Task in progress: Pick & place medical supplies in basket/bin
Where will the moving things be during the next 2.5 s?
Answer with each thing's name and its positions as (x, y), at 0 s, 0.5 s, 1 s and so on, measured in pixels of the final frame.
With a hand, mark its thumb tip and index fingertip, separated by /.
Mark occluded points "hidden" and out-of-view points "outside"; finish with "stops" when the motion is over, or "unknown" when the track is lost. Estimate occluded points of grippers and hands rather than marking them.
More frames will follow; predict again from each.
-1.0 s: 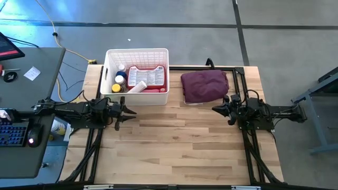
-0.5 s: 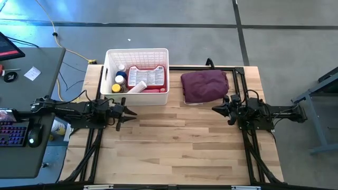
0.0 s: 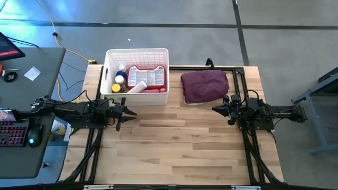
human hand: outside (20, 153)/(28, 142) (23, 141)/(31, 130) stops

